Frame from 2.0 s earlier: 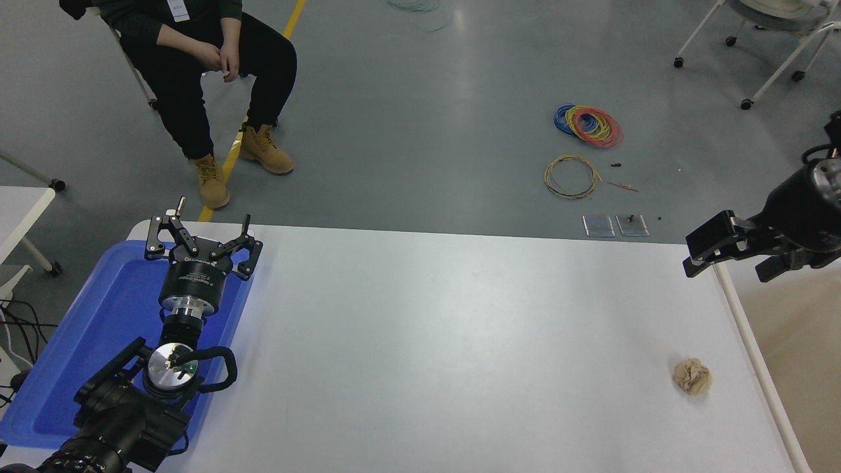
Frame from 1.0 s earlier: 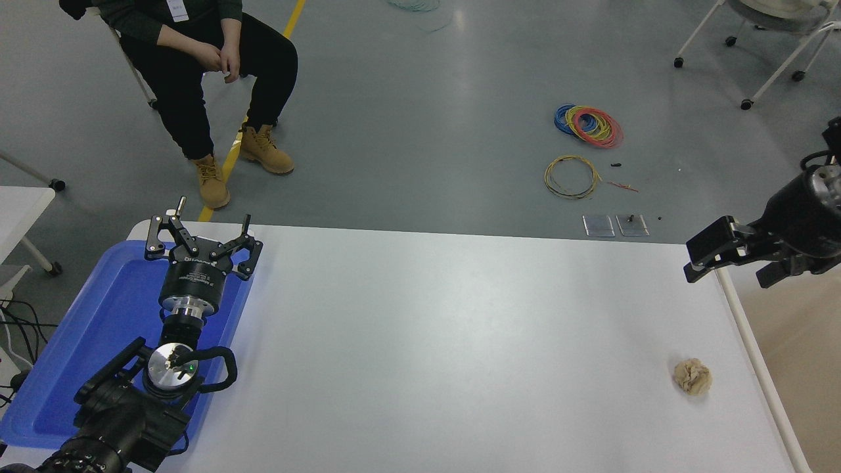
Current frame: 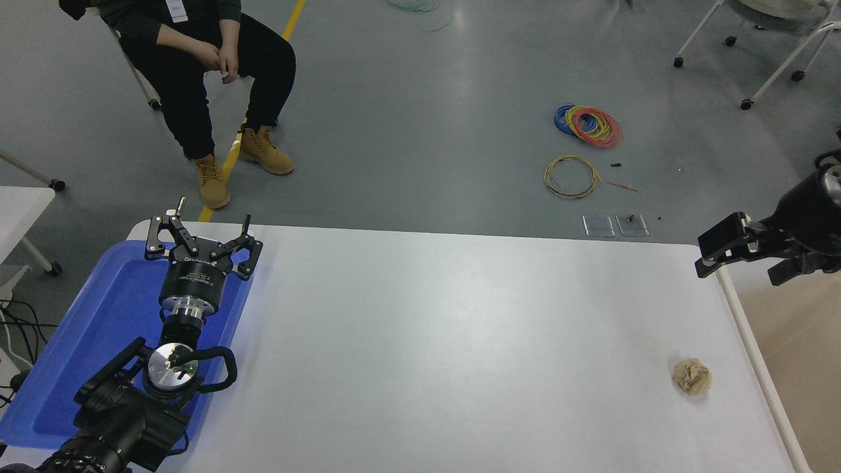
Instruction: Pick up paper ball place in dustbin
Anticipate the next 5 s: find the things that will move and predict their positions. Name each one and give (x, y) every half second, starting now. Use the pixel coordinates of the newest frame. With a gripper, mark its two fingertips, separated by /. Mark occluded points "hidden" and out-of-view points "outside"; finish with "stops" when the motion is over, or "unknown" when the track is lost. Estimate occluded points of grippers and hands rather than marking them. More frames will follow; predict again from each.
crumpled paper ball: (692, 377) (692, 377) (692, 377) (692, 377) (692, 377) (692, 377) (692, 377) (692, 377) (692, 378) (714, 363) (736, 325)
robot's right gripper: (703, 269)/(773, 277) (729, 224)/(799, 241) (749, 253)/(819, 270) (710, 306)/(770, 324) (679, 344)/(733, 364) (672, 352)/(724, 374) (675, 356)/(726, 377) (678, 367)/(712, 381) (690, 383)/(690, 383) (710, 366)/(710, 366) (728, 335)/(728, 335)

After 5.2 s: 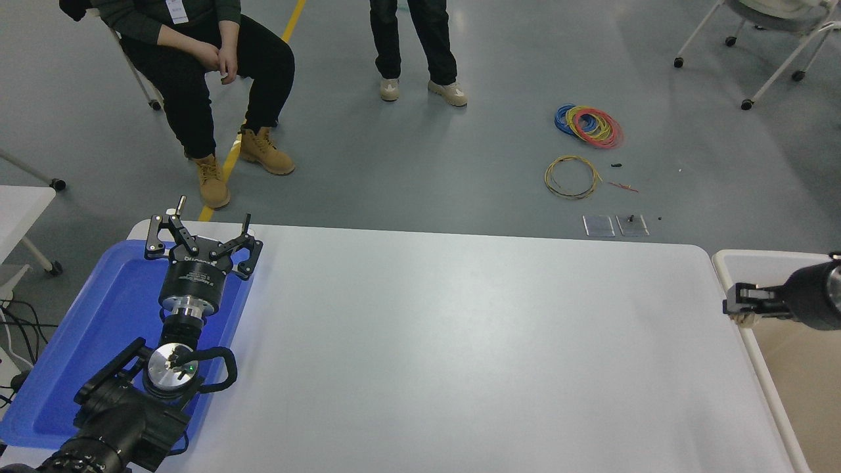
crumpled paper ball: (744, 311) (783, 252) (800, 236) hidden hidden hidden hidden hidden hidden hidden hidden
robot's right gripper: (739, 310)/(739, 310) (774, 251)/(774, 251) (791, 233)/(791, 233) outside outside outside outside (831, 308)/outside (832, 317)/outside (827, 262)/outside (801, 182)/(797, 232)

